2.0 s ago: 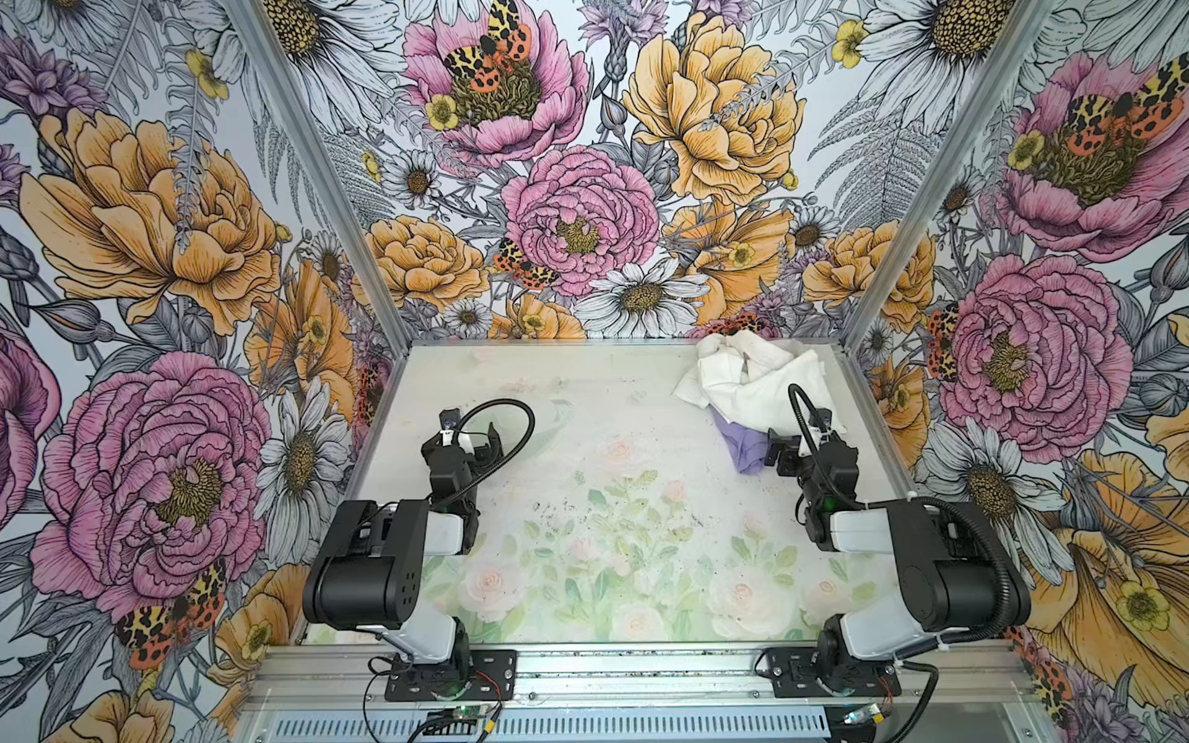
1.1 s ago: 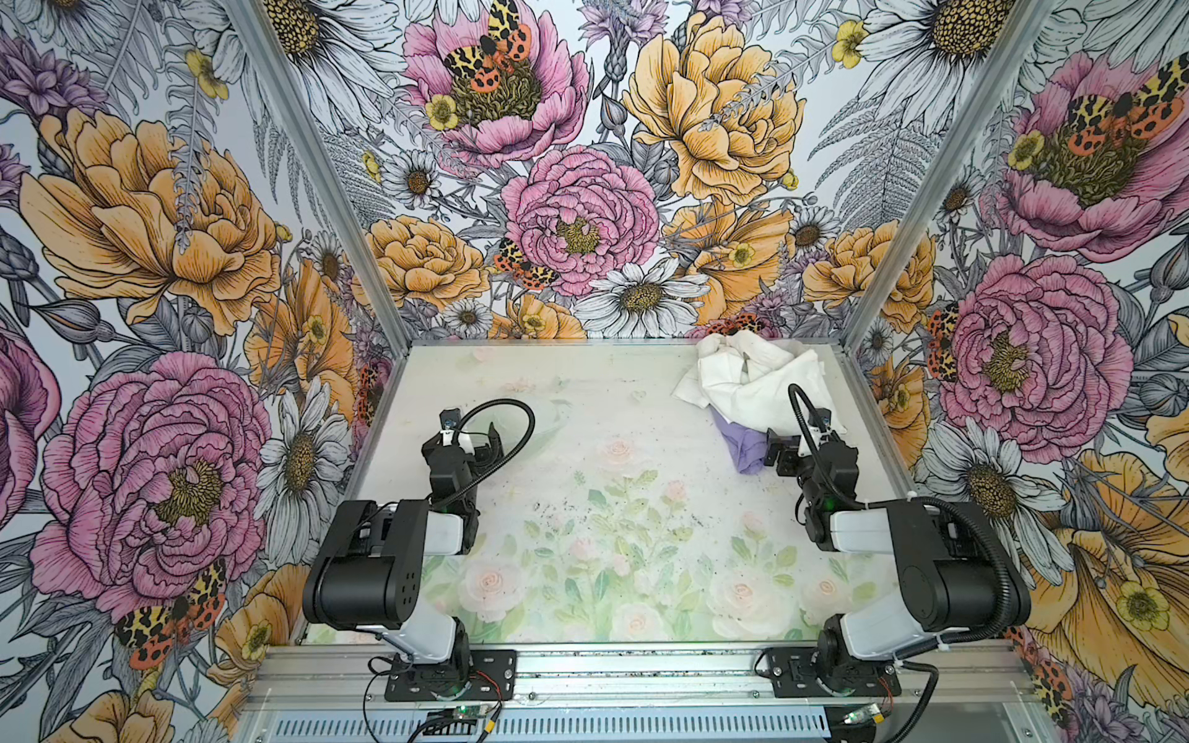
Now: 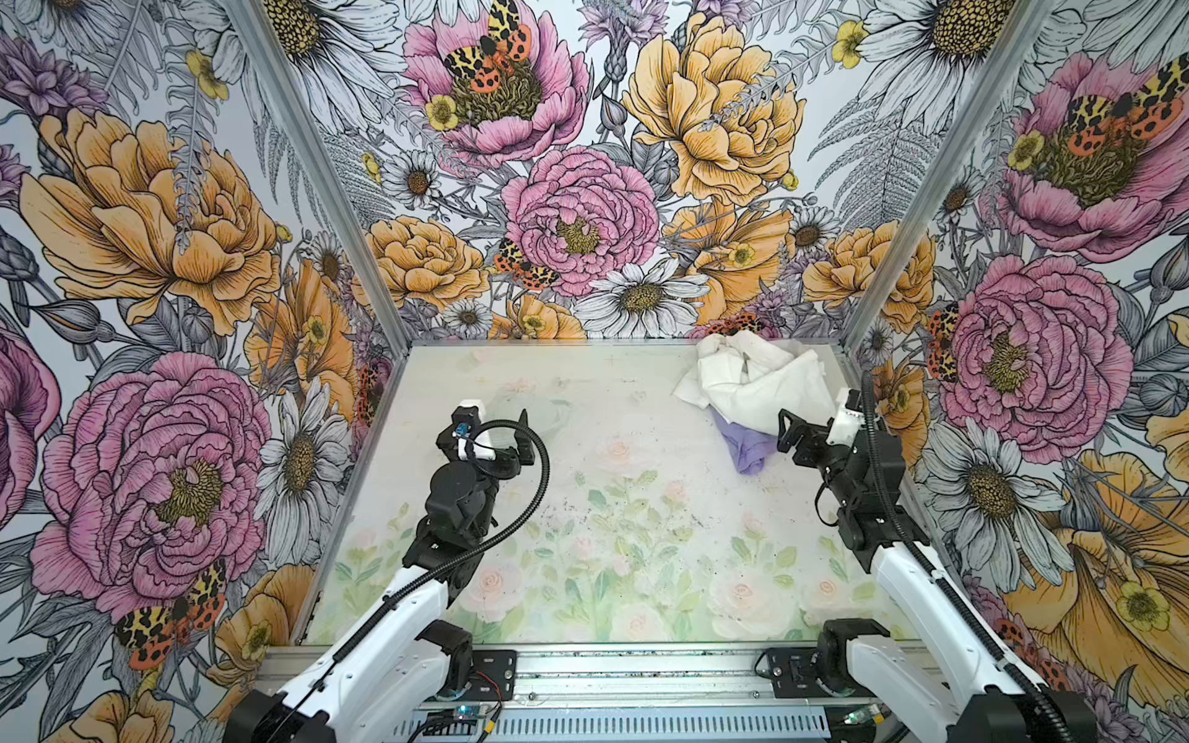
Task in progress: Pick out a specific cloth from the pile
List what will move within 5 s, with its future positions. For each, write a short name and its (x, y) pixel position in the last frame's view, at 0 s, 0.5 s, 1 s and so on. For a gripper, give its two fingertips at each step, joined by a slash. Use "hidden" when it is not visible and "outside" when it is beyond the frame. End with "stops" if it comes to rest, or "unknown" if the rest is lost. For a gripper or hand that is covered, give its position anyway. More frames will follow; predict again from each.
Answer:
purple cloth: (749, 420) (749, 420) (749, 420) (749, 420) (749, 420) (749, 420) (751, 413) (755, 407) (760, 407) (766, 405) (777, 403)
robot's left gripper: (469, 412)/(523, 411) (506, 415)/(556, 425) (527, 434)/(572, 460) (518, 445)/(564, 473) stops
robot's right gripper: (781, 412)/(827, 421) (756, 436)/(789, 455) (754, 448)/(780, 467) (748, 445)/(769, 461) (747, 442)/(763, 454) (757, 446)/(759, 447) (763, 425)/(764, 426) (769, 407)/(770, 408) (774, 394)/(775, 395) (776, 381)/(778, 382) (783, 362)/(784, 362)

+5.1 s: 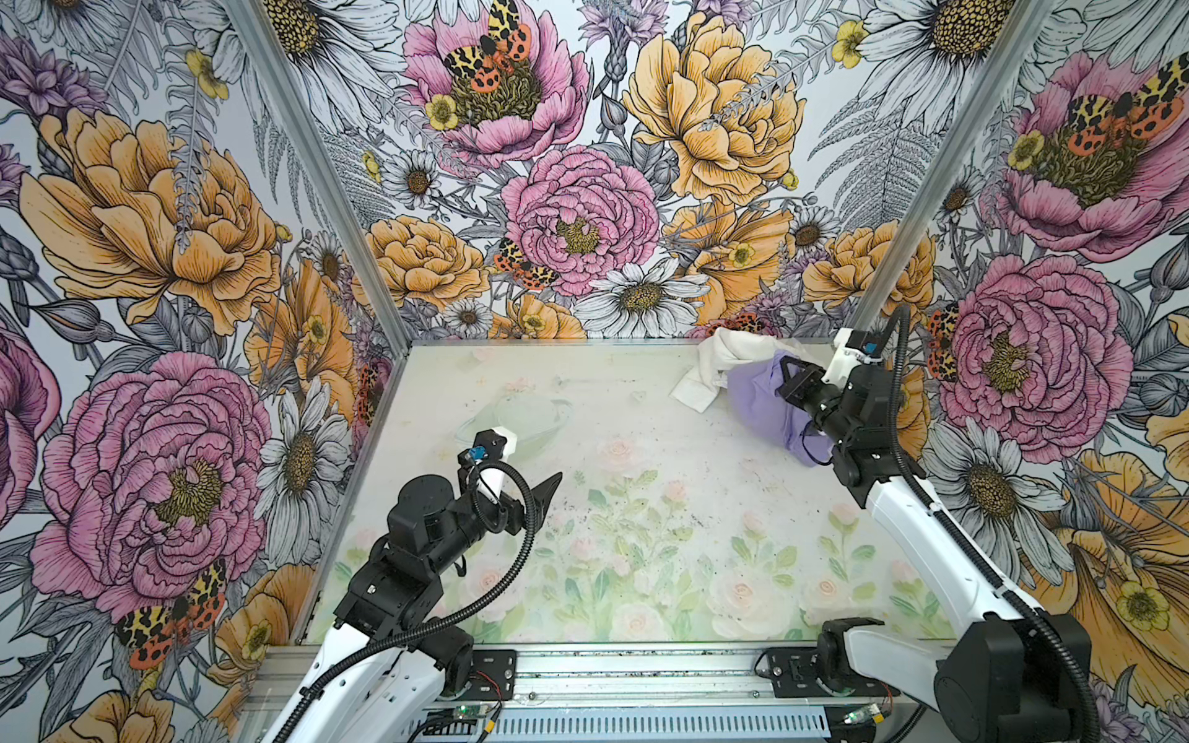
purple cloth: (778, 403) (784, 398) (785, 391) (782, 389) (767, 391) (735, 391) (694, 387) (656, 381) (614, 372) (557, 375) (553, 400)
white cloth: (756, 373) (756, 377) (757, 380) (758, 383) (757, 389) (755, 395) stops
robot's right gripper: (783, 359)/(785, 360) (783, 345)/(784, 346) (784, 327)/(785, 328) (783, 308)/(784, 308) (774, 291)/(775, 291) (745, 278)/(746, 278) (697, 265)/(698, 266) (646, 255)/(647, 255) (587, 242)/(588, 242) (528, 242)/(529, 242) (542, 299)/(543, 298)

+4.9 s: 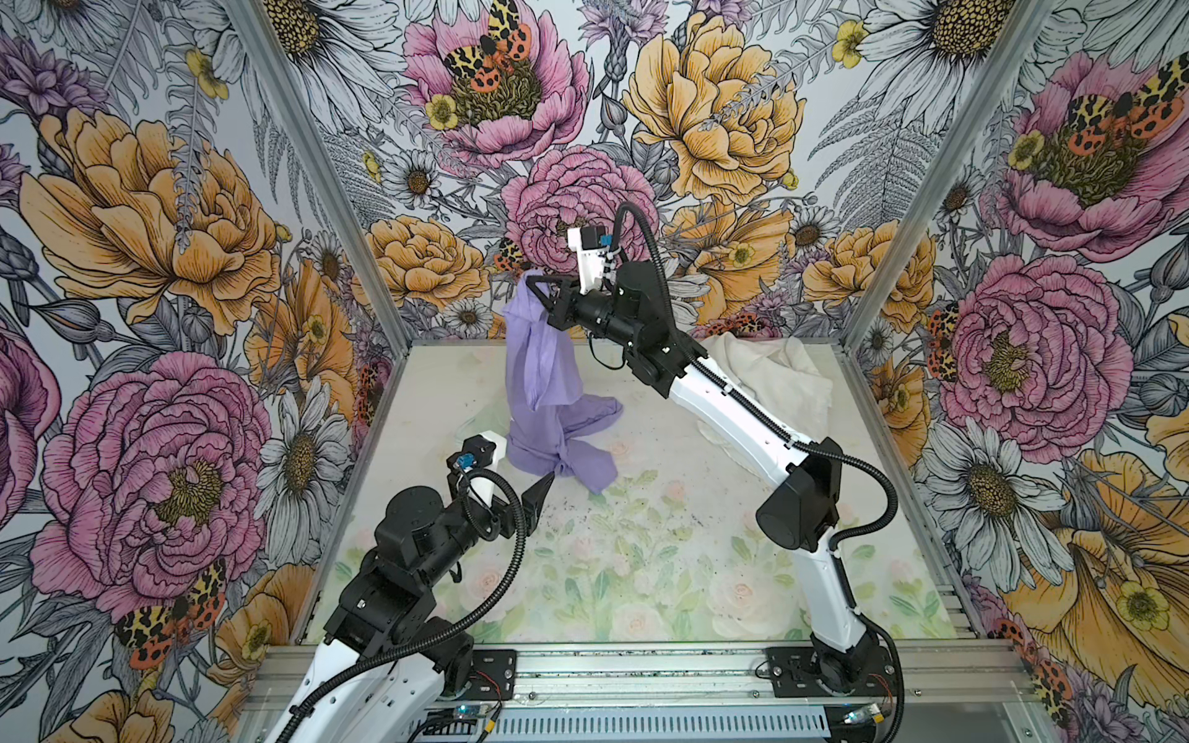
purple cloth: (552, 394) (557, 418) (559, 429) (559, 431) (551, 434) (531, 436) (535, 431) stops
robot's left gripper: (502, 446)/(553, 474) (501, 445)/(551, 474) (501, 446)/(551, 474) (499, 445)/(550, 473) (499, 446)/(550, 473) (498, 446)/(549, 473) (498, 446)/(549, 473) (494, 445)/(546, 471) (474, 447)/(527, 448) (492, 482)/(528, 457) (497, 462)/(521, 440)
robot's right gripper: (532, 277)/(533, 277) (560, 326)/(561, 326) (573, 386)/(574, 386) (561, 436)/(563, 436) (539, 445)/(542, 445) (513, 429)/(518, 428) (524, 407)/(538, 408) (513, 394)/(537, 393) (540, 363)/(571, 359) (652, 381)/(687, 379) (712, 408)/(749, 410)

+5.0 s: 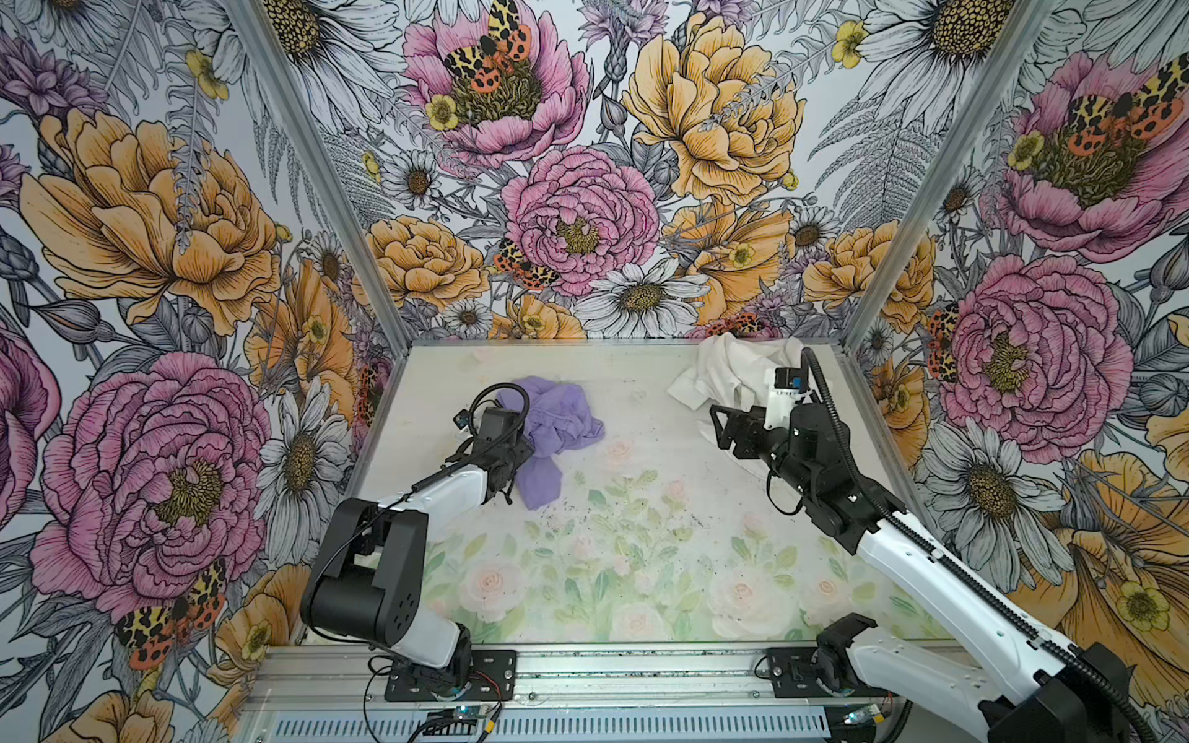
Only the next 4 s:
purple cloth: (541, 431) (546, 418) (534, 398) (519, 394) stops
robot's left gripper: (497, 462)/(521, 440) (515, 431)/(523, 422) (501, 398)/(507, 392) (483, 390)/(488, 385) (459, 389)/(479, 371) (431, 397)/(474, 374) (427, 449)/(478, 434) (433, 447)/(483, 437) (442, 430)/(490, 423)
robot's right gripper: (712, 408)/(749, 410) (727, 415)/(765, 418) (736, 418)/(774, 423) (743, 421)/(781, 427) (746, 421)/(784, 427) (753, 422)/(797, 426) (781, 447)/(830, 457) (783, 442)/(831, 450) (777, 435)/(824, 441)

